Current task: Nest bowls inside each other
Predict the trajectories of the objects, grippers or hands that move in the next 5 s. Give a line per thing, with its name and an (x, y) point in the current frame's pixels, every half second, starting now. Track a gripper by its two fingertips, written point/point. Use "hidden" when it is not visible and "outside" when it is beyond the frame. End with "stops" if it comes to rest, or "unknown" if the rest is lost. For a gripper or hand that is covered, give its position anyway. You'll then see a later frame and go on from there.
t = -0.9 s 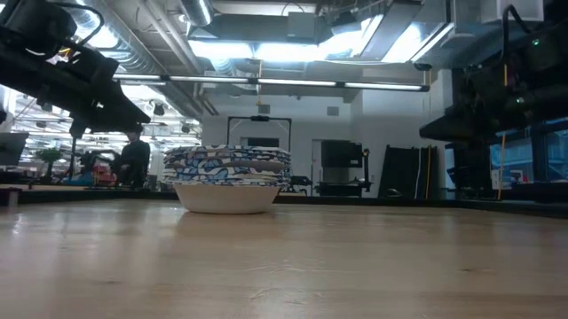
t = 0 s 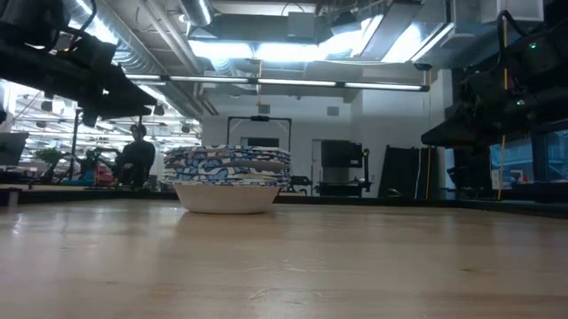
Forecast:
robot's left gripper: (151, 112)/(156, 104) (147, 124)/(152, 117) stops

